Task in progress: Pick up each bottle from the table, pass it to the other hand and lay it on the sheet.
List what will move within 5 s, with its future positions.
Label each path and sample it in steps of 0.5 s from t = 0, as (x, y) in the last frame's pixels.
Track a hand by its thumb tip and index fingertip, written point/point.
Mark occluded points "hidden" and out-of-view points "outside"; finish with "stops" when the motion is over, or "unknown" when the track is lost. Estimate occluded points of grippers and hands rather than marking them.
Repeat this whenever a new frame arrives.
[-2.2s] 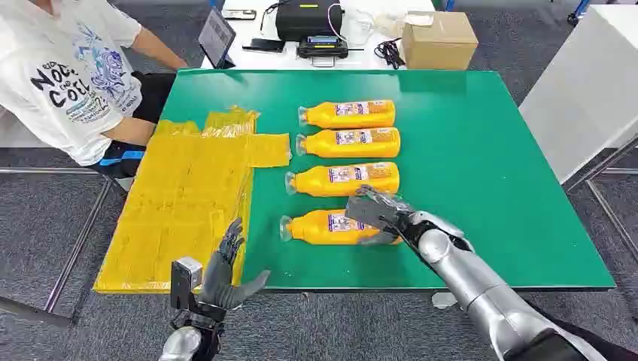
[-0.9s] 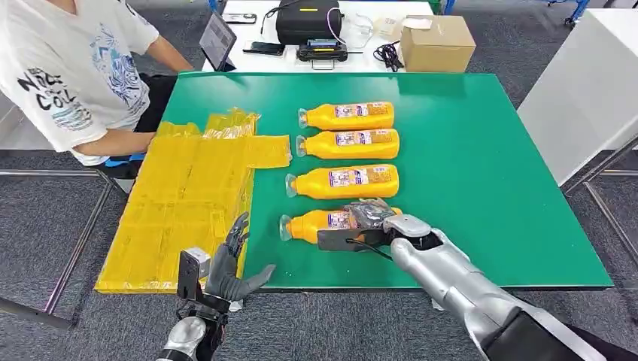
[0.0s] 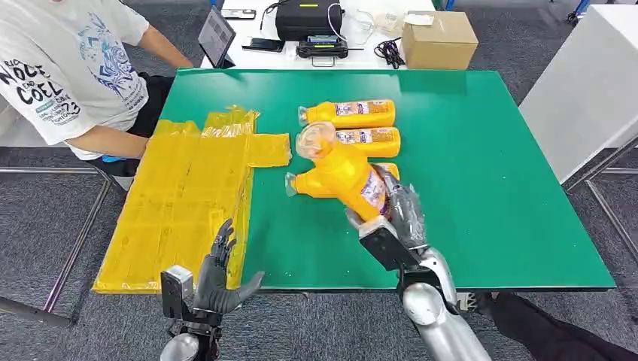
orange bottle: (350, 177) (356, 197) (329, 219) (293, 240) (267, 243) (249, 255) (239, 261) (232, 265) (230, 267) (236, 255) (229, 242)
orange bottle: (344, 180) (344, 180) (344, 180) (344, 180) (344, 180) (344, 180) (347, 183) (354, 210) (358, 229) stops
left robot hand: (262, 273)/(230, 220) (266, 272)/(239, 216) (272, 277)/(247, 221) (280, 284)/(256, 229) (276, 286)/(250, 238) (269, 290)/(255, 230) (266, 288)/(258, 221) (260, 288)/(258, 231) (259, 288)/(261, 239) (264, 274)/(259, 224) (259, 255)/(244, 207)
right robot hand: (348, 211)/(375, 167) (349, 229)/(381, 184) (324, 252)/(353, 207) (293, 277)/(316, 231) (275, 282)/(290, 232) (262, 291)/(272, 245) (254, 297)/(263, 250) (250, 300)/(258, 250) (249, 302)/(257, 251) (262, 290)/(286, 222) (288, 276)/(316, 197)
human hand (red bracelet) on the right: outside outside outside outside (70, 65)/(71, 87) (85, 65)/(85, 81) (226, 155)/(245, 158) (294, 223)/(317, 222) (173, 188)/(190, 201) (38, 95)/(42, 117) (2, 46)/(0, 66)

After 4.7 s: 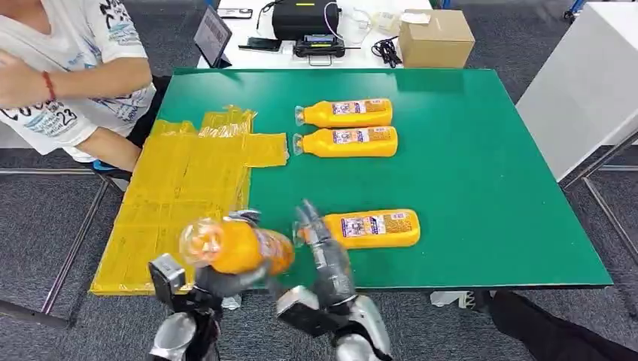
orange bottle: (239, 247) (223, 239) (204, 226) (175, 192) (164, 202) (167, 206) (179, 203) stops
left robot hand: (267, 265)/(257, 213) (253, 248)/(234, 202) (234, 229)/(212, 189) (197, 201)/(188, 164) (184, 210)/(178, 176) (187, 214)/(183, 180) (199, 214)/(200, 177) (214, 214)/(205, 171) (225, 209)/(211, 162) (223, 193)/(200, 133) (214, 187)/(176, 122)
right robot hand: (271, 282)/(304, 202) (300, 272)/(324, 193) (332, 261)/(353, 180) (375, 247)/(417, 155) (376, 245)/(417, 150) (349, 233)/(408, 154) (337, 226)/(410, 158) (331, 223)/(408, 163) (329, 227)/(402, 168) (321, 236)/(385, 176) (316, 240)/(368, 181)
human hand (red bracelet) on the right: (2, 56)/(0, 78) (2, 39)/(0, 58) (2, 25)/(0, 41) (2, 20)/(0, 37) (2, 24)/(0, 40) (2, 26)/(1, 43) (2, 30)/(3, 46) (2, 32)/(4, 47) (2, 34)/(3, 48) (2, 32)/(1, 46) (57, 91)/(46, 106)

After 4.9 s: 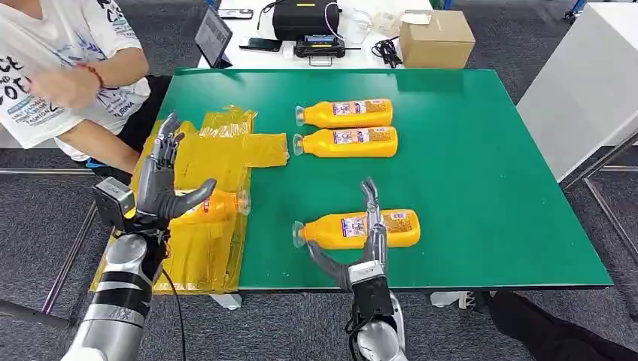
orange bottle: (184, 202) (184, 202) (189, 190) (198, 157) (202, 131) (201, 117) stops
orange bottle: (358, 229) (358, 229) (355, 223) (351, 219) (350, 221) (352, 223) (345, 218) (339, 214) (388, 191) (431, 173) (324, 214)
left robot hand: (212, 182)/(175, 115) (219, 207)/(176, 152) (230, 217)/(188, 166) (237, 214)/(200, 162) (239, 212)/(202, 161) (239, 212)/(202, 163) (241, 213)/(204, 166) (242, 216)/(206, 168) (234, 219)/(196, 173) (230, 224)/(198, 178) (267, 245)/(248, 182)
right robot hand: (310, 242)/(367, 180) (339, 233)/(373, 183) (354, 234)/(366, 182) (356, 237)/(355, 184) (366, 240)/(358, 190) (382, 244)/(369, 197) (377, 238)/(366, 197) (369, 233)/(362, 195) (386, 219)/(412, 189) (398, 209)/(457, 187) (320, 261)/(357, 220)
human hand (red bracelet) on the right: (40, 76)/(28, 90) (127, 153)/(120, 170) (175, 170)/(159, 182) (187, 138)/(165, 151) (144, 104)/(128, 122) (67, 74)/(61, 93) (25, 62)/(22, 84) (2, 57)/(0, 81) (6, 48)/(0, 76) (11, 39)/(0, 71) (15, 43)/(10, 72)

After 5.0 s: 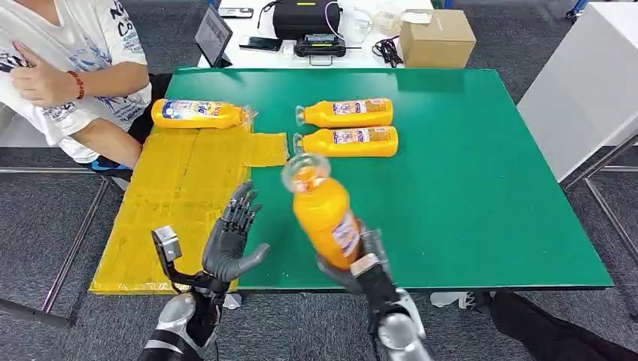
orange bottle: (324, 214) (285, 223) (284, 224) (279, 228) (261, 245) (248, 253) (242, 254) (242, 254) (241, 251) (223, 232) (201, 209)
orange bottle: (347, 143) (347, 143) (352, 142) (350, 224) (351, 232) stops
orange bottle: (345, 114) (345, 114) (345, 114) (345, 114) (345, 114) (345, 115) (341, 159) (339, 184) stops
left robot hand: (267, 245)/(248, 182) (274, 252)/(253, 192) (278, 260)/(257, 199) (276, 270)/(257, 207) (275, 272)/(267, 207) (270, 273)/(266, 207) (264, 273)/(260, 223) (263, 271)/(258, 233) (262, 266)/(258, 230) (247, 235)/(223, 209) (226, 215)/(191, 191)
right robot hand: (320, 261)/(357, 220) (281, 274)/(315, 232) (279, 277)/(313, 234) (276, 284)/(310, 239) (269, 298)/(294, 250) (264, 303)/(282, 254) (261, 303)/(277, 252) (261, 302)/(274, 250) (261, 300)/(272, 242) (287, 260)/(296, 213) (307, 248)/(307, 199)
human hand (red bracelet) on the right: (15, 43)/(10, 72) (52, 64)/(50, 74) (297, 158)/(337, 144) (295, 221)/(328, 221) (283, 223)/(328, 215) (308, 169)/(345, 150) (318, 172)/(354, 152) (243, 144)/(273, 143) (110, 41)/(110, 47) outside outside

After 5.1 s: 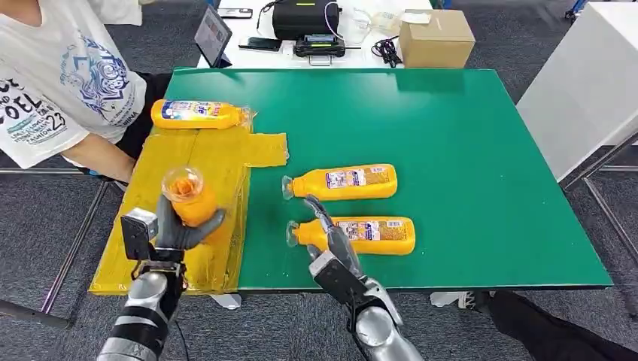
orange bottle: (196, 204) (171, 174) (167, 172) (167, 209) (171, 217) (175, 218) (177, 218) (177, 211) (183, 177) (188, 142) (193, 139)
left robot hand: (221, 211)/(185, 187) (201, 180)/(155, 152) (175, 193)/(169, 149) (185, 223)/(184, 185) (196, 230)/(193, 189) (206, 230)/(200, 184) (205, 222)/(188, 175) (189, 204)/(152, 161) (183, 202)/(133, 161) (176, 200)/(114, 161) (193, 202)/(137, 160)
right robot hand: (310, 247)/(308, 197) (336, 242)/(328, 177) (357, 242)/(350, 167) (361, 248)/(360, 154) (338, 244)/(351, 157) (309, 237)/(338, 164) (291, 231)/(329, 169) (296, 232)/(332, 172) (325, 242)/(350, 185) (354, 253)/(368, 197) (354, 255)/(359, 197)
human hand (red bracelet) on the right: outside (143, 12)/(161, 17) (175, 69)/(187, 65) outside outside outside outside outside outside outside outside
human hand (bare wrist) on the left: outside outside outside outside outside outside outside (130, 137)/(142, 146) (144, 129)/(153, 141) (158, 122)/(164, 136) outside

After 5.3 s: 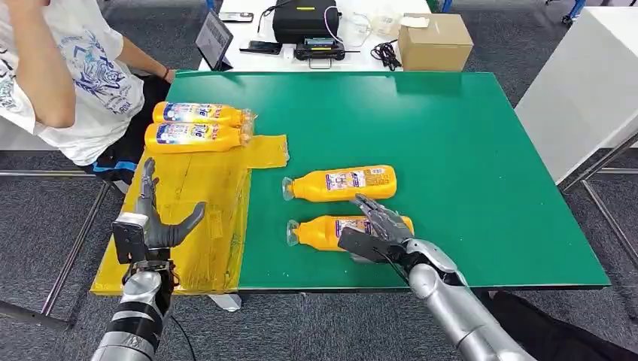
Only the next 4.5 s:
orange bottle: (352, 234) (352, 234) (364, 231) (366, 225) (349, 213) (317, 197) (324, 203) (315, 215) (282, 235) (249, 254)
left robot hand: (203, 203)/(151, 160) (207, 204)/(155, 160) (211, 201)/(160, 158) (215, 200)/(164, 158) (219, 202)/(168, 160) (222, 211)/(174, 166) (245, 232)/(220, 176) (260, 249)/(250, 185) (261, 258)/(255, 193) (262, 266)/(261, 201)
right robot hand: (354, 256)/(354, 196) (357, 252)/(355, 195) (377, 248)/(366, 202) (386, 243)/(372, 203) (371, 238)/(364, 192) (333, 235)/(340, 183) (332, 242)/(350, 194) (321, 254)/(343, 208) (293, 275)/(309, 227) (265, 295)/(276, 245)
human hand (bare wrist) on the left: outside outside outside outside (90, 61)/(107, 70) (137, 137)/(143, 145) stops

